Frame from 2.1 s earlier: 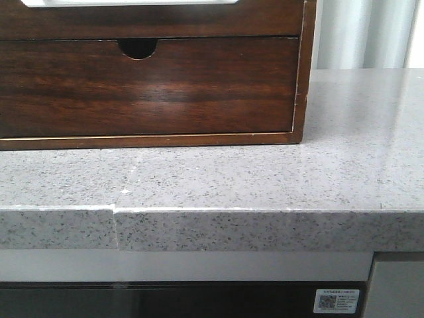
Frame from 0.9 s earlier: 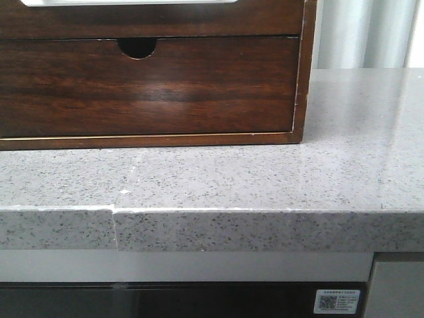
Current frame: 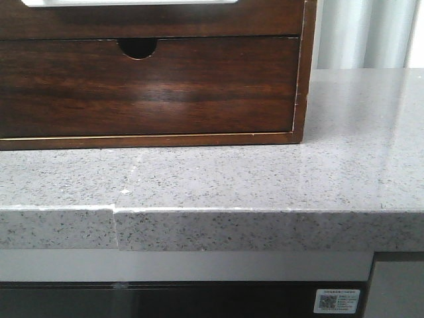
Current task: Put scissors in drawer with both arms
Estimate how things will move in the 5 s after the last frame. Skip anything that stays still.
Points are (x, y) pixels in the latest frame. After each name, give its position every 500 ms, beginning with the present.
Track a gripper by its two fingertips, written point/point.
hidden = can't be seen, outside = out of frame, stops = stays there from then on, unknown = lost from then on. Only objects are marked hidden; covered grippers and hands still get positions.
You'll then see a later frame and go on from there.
dark wooden drawer with white handle: (151, 19) (151, 19) (151, 19) (151, 19) (151, 19) (151, 19) (151, 19) (151, 18) (152, 18) (156, 19) (165, 23)
left gripper: outside outside outside outside outside outside (59, 21)/(52, 13) (77, 11)/(70, 4) (81, 4)/(75, 0) (81, 1)/(76, 0) outside

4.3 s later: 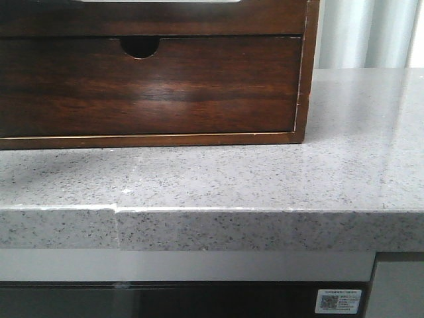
dark wooden drawer with white handle: (153, 17) (162, 22) (170, 26) (179, 30) stops

